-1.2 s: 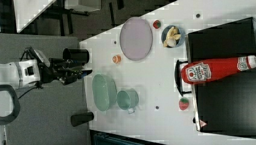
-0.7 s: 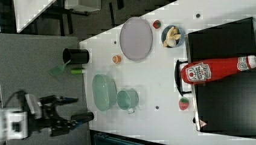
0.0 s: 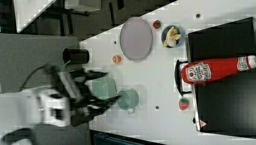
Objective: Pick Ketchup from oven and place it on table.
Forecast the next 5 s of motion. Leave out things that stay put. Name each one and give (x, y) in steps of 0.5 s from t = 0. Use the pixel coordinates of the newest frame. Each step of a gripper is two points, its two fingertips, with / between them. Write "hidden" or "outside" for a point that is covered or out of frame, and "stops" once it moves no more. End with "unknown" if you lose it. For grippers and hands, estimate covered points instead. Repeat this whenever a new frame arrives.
red plush ketchup bottle: (216, 70) (216, 70) (216, 70) (216, 66) (218, 62) (219, 58) (175, 55) (114, 53) (125, 60) (138, 68) (151, 76)
black robot gripper: (108, 74)/(121, 96) (148, 69)/(156, 91) (188, 64)/(191, 86) (197, 61)/(200, 83) (198, 57)/(201, 80) (198, 53)/(202, 78) (158, 54)/(165, 76) (102, 57)/(114, 75) (115, 65)/(125, 80) (130, 73)/(139, 85) (145, 81)/(152, 90)

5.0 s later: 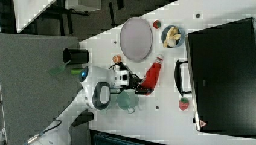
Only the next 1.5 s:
red plush ketchup bottle: (152, 77) (157, 78) (159, 79) (159, 79)
black robot gripper: (146, 81)/(153, 91) (145, 80)/(153, 90) (118, 68)/(127, 81) (74, 51)/(86, 66)

